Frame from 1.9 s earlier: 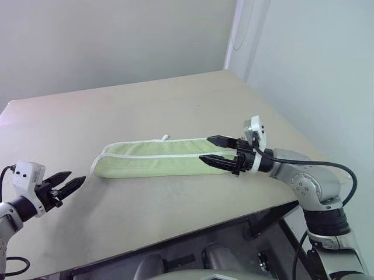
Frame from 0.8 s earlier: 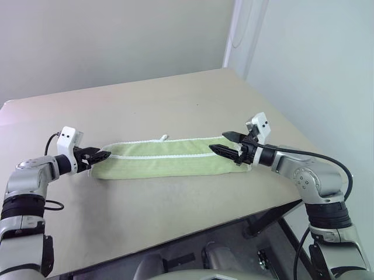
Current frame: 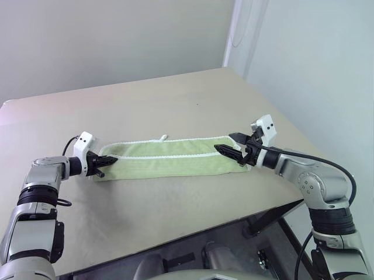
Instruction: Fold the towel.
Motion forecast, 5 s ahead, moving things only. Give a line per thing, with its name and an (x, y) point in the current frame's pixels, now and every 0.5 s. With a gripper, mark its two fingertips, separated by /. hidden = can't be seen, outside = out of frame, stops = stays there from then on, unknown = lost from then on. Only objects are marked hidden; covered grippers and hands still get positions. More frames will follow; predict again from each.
light green towel: (169, 158) (169, 159) (169, 160) (169, 157) (167, 116) (161, 114) (154, 158) (153, 176) (157, 175) stops
left gripper: (114, 157)/(118, 159) (112, 160)/(115, 162) (109, 161)/(112, 163) (107, 151)/(110, 152) (100, 96)/(102, 97) (87, 99)/(90, 100) (75, 149)/(78, 151) (79, 168)/(82, 169) (90, 160)/(93, 161) (92, 151)/(106, 158) (113, 151)/(126, 164)
right gripper: (228, 135)/(214, 146) (233, 144)/(219, 154) (235, 150)/(224, 157) (233, 148)/(228, 151) (235, 85)/(233, 86) (234, 94)/(230, 95) (234, 158)/(230, 160) (232, 173)/(229, 174) (225, 162)/(221, 163) (224, 149)/(218, 156) (236, 151)/(233, 154)

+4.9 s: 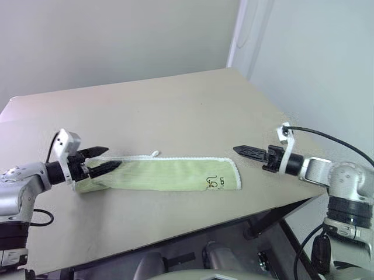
light green towel: (158, 174) (158, 174) (158, 174) (158, 174) (176, 171) (197, 170) (185, 171) (180, 172) (178, 173) (178, 173) (183, 173)
left gripper: (109, 149)/(122, 162) (132, 161)/(142, 176) (142, 164)/(151, 180) (143, 161)/(153, 177) (141, 157)/(151, 173) (139, 152)/(150, 167) (139, 152)/(150, 167) (136, 153)/(149, 168) (122, 157)/(136, 168) (112, 169)/(126, 174) (124, 174)/(133, 176)
right gripper: (237, 147)/(233, 148) (233, 169)/(235, 177) (227, 174)/(233, 188) (223, 169)/(230, 183) (246, 164)/(249, 168) (261, 156)/(264, 159) (219, 160)/(221, 163) (197, 167)/(189, 175) (196, 161)/(182, 174) (198, 154)/(184, 169) (201, 146)/(185, 161)

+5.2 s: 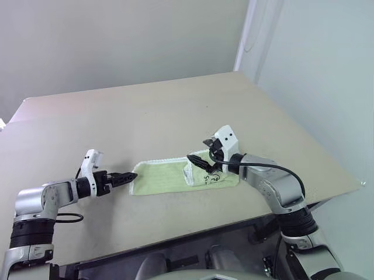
light green towel: (186, 173) (195, 174) (196, 176) (174, 169) (173, 167) (191, 169) (199, 169) (200, 170) stops
left gripper: (132, 173)/(138, 174) (148, 170)/(153, 171) (157, 179)/(160, 180) (134, 161)/(137, 162) (137, 151)/(140, 152) (176, 153)/(179, 154) (210, 157)/(213, 159) (203, 154)/(208, 160) (189, 145)/(196, 157) (174, 136)/(183, 153) (183, 152)/(192, 171)
right gripper: (203, 142)/(186, 155) (207, 141)/(190, 154) (214, 138)/(196, 150) (218, 142)/(204, 158) (219, 145)/(206, 163) (244, 143)/(229, 159) (255, 152)/(237, 166) (243, 148)/(226, 162) (227, 144)/(212, 157) (212, 139)/(197, 153) (206, 164)/(193, 180)

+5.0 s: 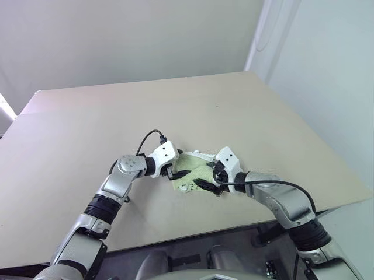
light green towel: (200, 172) (200, 171) (195, 171) (197, 171) (203, 163) (215, 144) (228, 125) (223, 141) (215, 158) (214, 162) (211, 162)
left gripper: (183, 152)/(192, 171) (182, 145)/(192, 162) (154, 152)/(161, 169) (153, 158)/(161, 177) (153, 158)/(161, 176) (153, 156)/(162, 174) (154, 153)/(163, 171) (156, 151)/(166, 169) (156, 150)/(166, 168) (150, 148)/(160, 166) (151, 154)/(159, 172)
right gripper: (206, 164)/(193, 180) (208, 157)/(195, 173) (201, 163)/(193, 188) (197, 171)/(194, 197) (203, 159)/(200, 182) (217, 139)/(213, 153) (230, 119)/(227, 124) (226, 135)/(221, 143) (217, 149)/(210, 166) (211, 137)/(200, 149) (207, 144)/(197, 153)

